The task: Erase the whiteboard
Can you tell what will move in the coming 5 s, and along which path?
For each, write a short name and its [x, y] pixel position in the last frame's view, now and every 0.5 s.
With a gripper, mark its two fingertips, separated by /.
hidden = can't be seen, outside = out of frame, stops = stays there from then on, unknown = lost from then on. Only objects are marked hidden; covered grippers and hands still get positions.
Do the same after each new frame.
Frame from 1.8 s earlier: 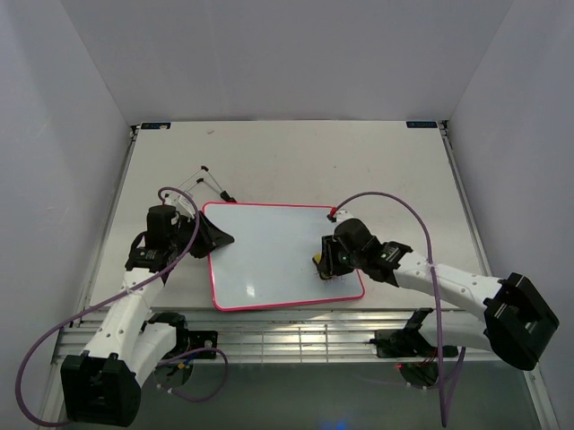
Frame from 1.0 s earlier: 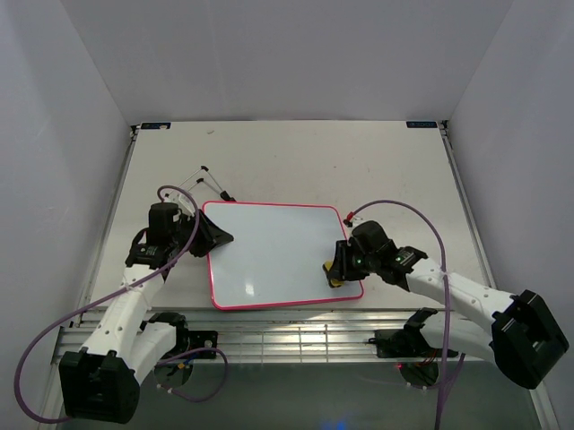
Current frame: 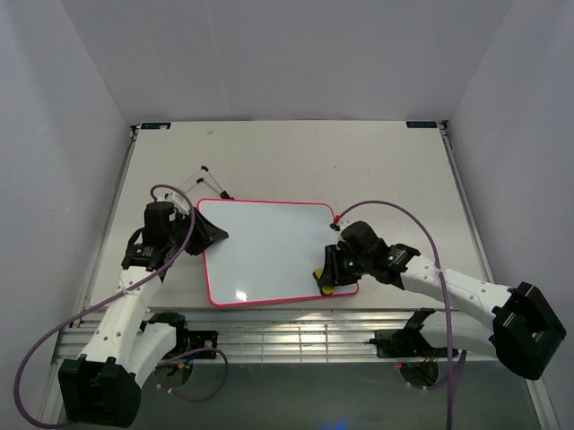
pink-framed whiteboard: [274, 250] [273, 249] [273, 249] [274, 249] [273, 249] [273, 249] [273, 249] [273, 246] [274, 245] [276, 235] [267, 212]
yellow and black eraser: [324, 281] [272, 281] [262, 282] [293, 281] [260, 283] [272, 279] [328, 263] [352, 242] [371, 225] stops
robot's left gripper: [219, 239]/[226, 234] [219, 238]/[225, 233] [219, 238]/[225, 233] [218, 238]/[225, 233] [218, 237]/[225, 232] [218, 237]/[225, 232] [217, 237]/[224, 232] [217, 235]/[224, 230] [221, 230]/[228, 227] [227, 219]/[231, 218] [222, 174]/[224, 173]
robot's right gripper: [319, 283]/[327, 281] [262, 282]/[270, 278] [237, 285]/[246, 280] [308, 283]/[318, 281] [260, 282]/[270, 278] [239, 287]/[249, 283] [328, 264]/[337, 264] [364, 226]/[373, 227] [366, 223]/[387, 223] [373, 211]/[397, 211] [362, 210]/[387, 209]

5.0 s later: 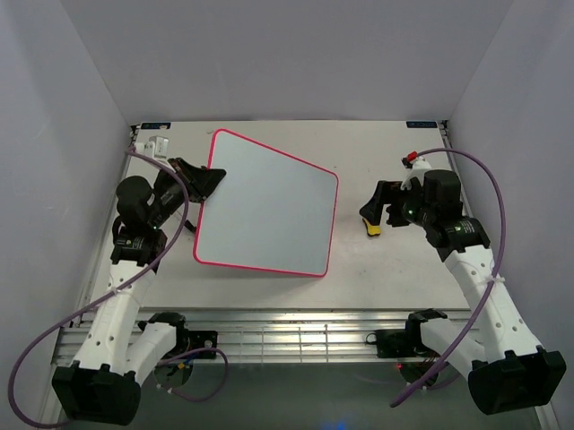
pink-framed whiteboard: [266, 211] [264, 209] [265, 216] [256, 158] [219, 128] [192, 139] [196, 151] [191, 157] [181, 162] [179, 166] [180, 170]
robot's left gripper: [222, 170]/[224, 170] [223, 164]/[224, 163] [226, 164]/[227, 163] [216, 122]/[217, 122] [178, 101]/[179, 101] [137, 122]/[138, 122] [147, 147]/[148, 147] [137, 155]/[137, 155] [126, 165]/[127, 165] [124, 174]/[126, 174] [125, 185]/[129, 185]
robot's right gripper: [361, 210]/[386, 208] [355, 215]/[378, 212] [352, 215]/[377, 211] [350, 215]/[372, 212] [348, 218]/[368, 214] [344, 220]/[365, 215] [342, 221]/[362, 215] [338, 228]/[357, 218] [338, 228]/[357, 217] [337, 231]/[356, 218] [336, 236]/[352, 222]

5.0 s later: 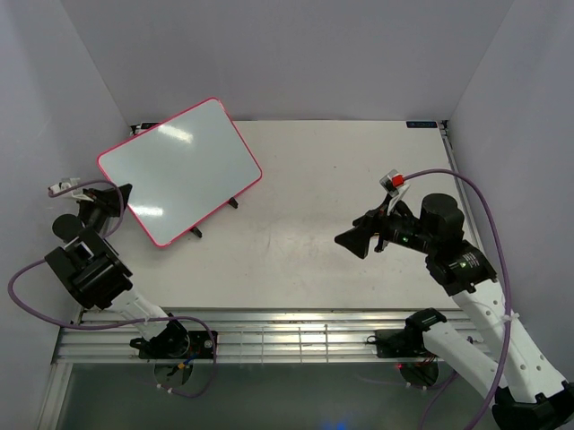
robot's left gripper: [125, 185]/[129, 185] [125, 188]/[130, 188] [126, 196]/[132, 196] [124, 200]/[131, 200] [120, 205]/[127, 204] [118, 206]/[126, 205] [102, 207]/[130, 205] [97, 215]/[124, 208] [73, 213]/[97, 196] [141, 174]/[169, 163] [144, 206]/[179, 202]
robot's right gripper: [335, 237]/[352, 222] [336, 238]/[352, 222] [336, 240]/[352, 223] [336, 243]/[351, 225] [335, 245]/[350, 226] [334, 244]/[349, 226] [334, 245]/[348, 227] [333, 245]/[347, 226] [333, 240]/[349, 223] [357, 214]/[386, 208] [391, 221]/[425, 219]

